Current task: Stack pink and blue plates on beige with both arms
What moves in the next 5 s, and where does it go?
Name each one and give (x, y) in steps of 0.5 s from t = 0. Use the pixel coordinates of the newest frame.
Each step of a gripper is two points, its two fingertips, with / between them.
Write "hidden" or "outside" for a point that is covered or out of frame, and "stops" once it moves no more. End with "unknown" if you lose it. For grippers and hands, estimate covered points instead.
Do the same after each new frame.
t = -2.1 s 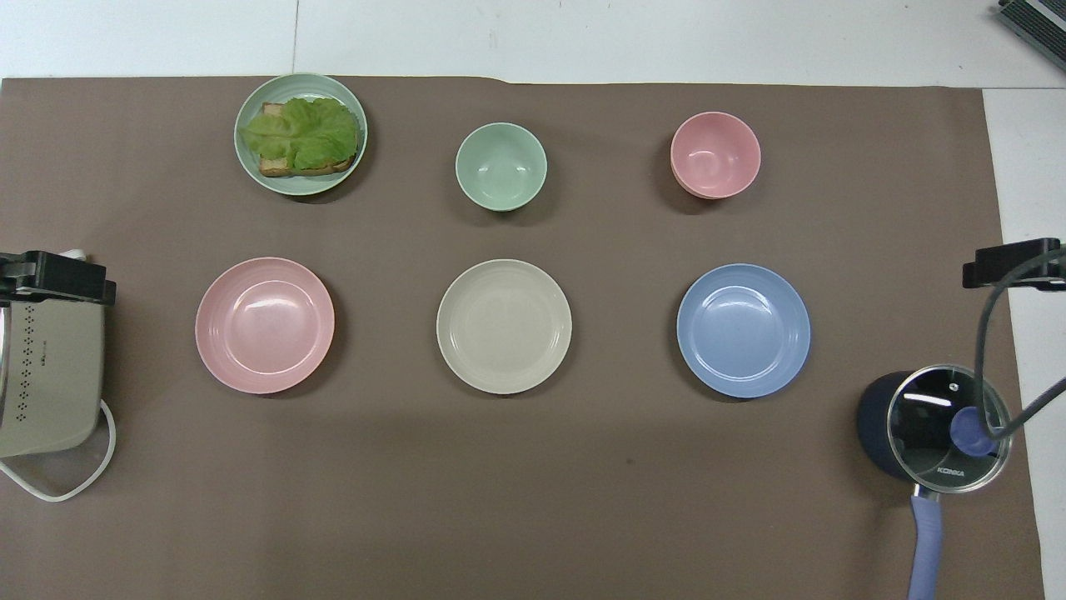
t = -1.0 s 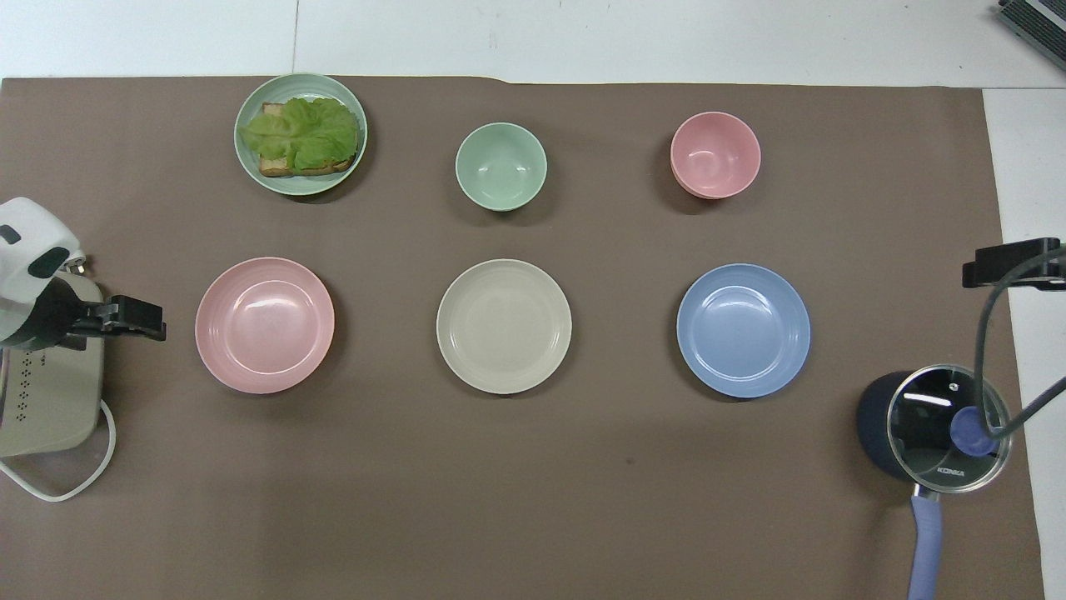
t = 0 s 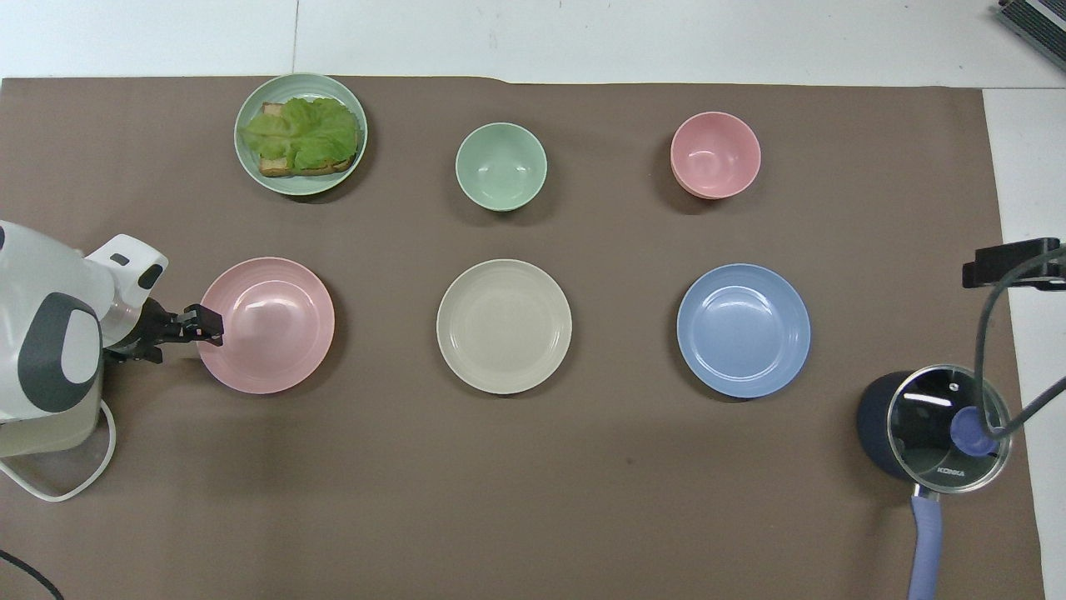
pink plate: (265, 325) (264, 325) (264, 321) (282, 304) (405, 299) (489, 313) (507, 321) stops
robot's left gripper: (231, 339)/(178, 355) (212, 348)/(208, 350) (215, 349)/(213, 350) (212, 329)/(210, 330) (356, 331)/(354, 332) (436, 343)/(434, 344) (454, 347)/(453, 348) (451, 354)/(449, 355) (452, 349)/(444, 353) (471, 333)/(421, 361) (393, 291)/(331, 318)
robot's right gripper: outside/(973, 275) outside/(973, 275) outside/(973, 275) outside/(972, 275) outside/(973, 275) outside/(972, 275) outside/(972, 275) outside/(972, 275) outside/(968, 275) (1021, 261)/(929, 255) (924, 262)/(847, 260)

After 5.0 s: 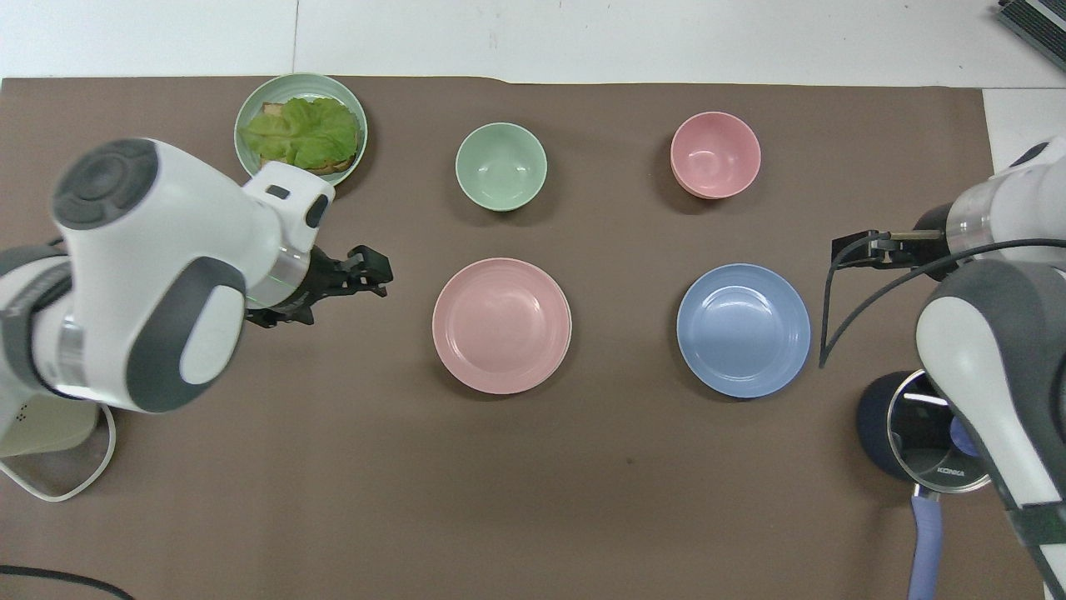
blue plate: (743, 330) (743, 330) (743, 330) (743, 330) (744, 330) (748, 327) (744, 306) (685, 300) (595, 303) (521, 309) (505, 310)
robot's left gripper: (383, 288)/(320, 315) (153, 280)/(73, 298) (88, 292)/(2, 306) (91, 296)/(0, 306) (95, 296)/(4, 305) (82, 296)/outside stops
robot's right gripper: (919, 263)/(843, 260) (848, 289)/(785, 290) (853, 315)/(793, 320) (843, 324)/(786, 328) (829, 328)/(794, 330) (814, 326)/(811, 326) (831, 298)/(828, 298) (756, 298)/(753, 298) (671, 304)/(668, 304) (590, 317)/(587, 316) (577, 317)/(574, 316)

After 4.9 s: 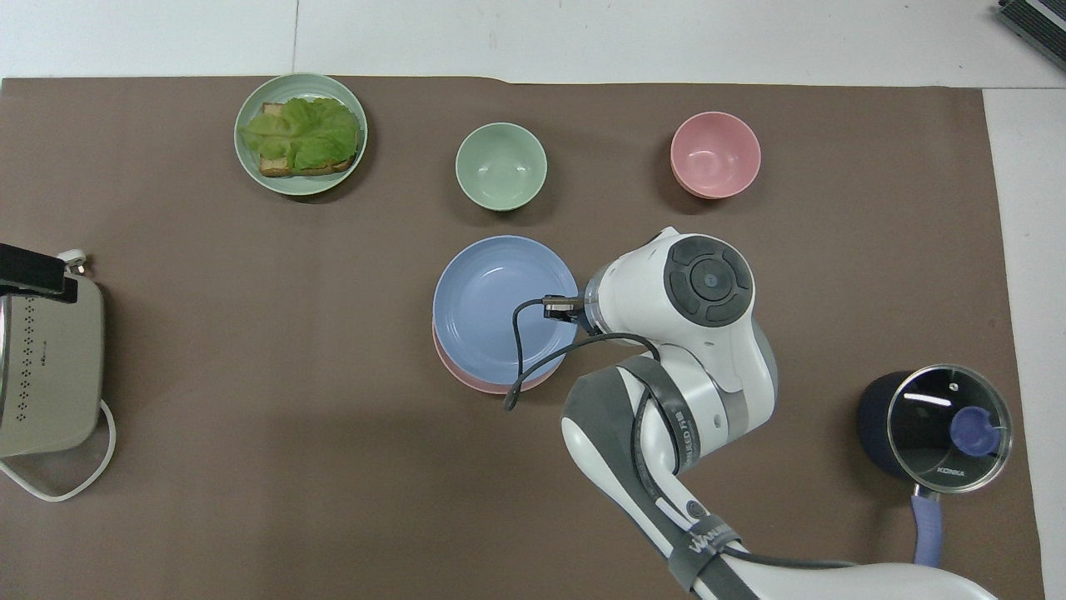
robot's right gripper: (580, 318)/(577, 317) (571, 320)/(568, 319) (581, 320)/(562, 318) (641, 279)/(580, 272) (740, 241)/(672, 235) (820, 228)/(745, 225) (945, 268)/(855, 266) (1016, 281)/(922, 280) (1047, 280)/(953, 283) (1052, 285)/(958, 284) (1047, 292)/(953, 290)

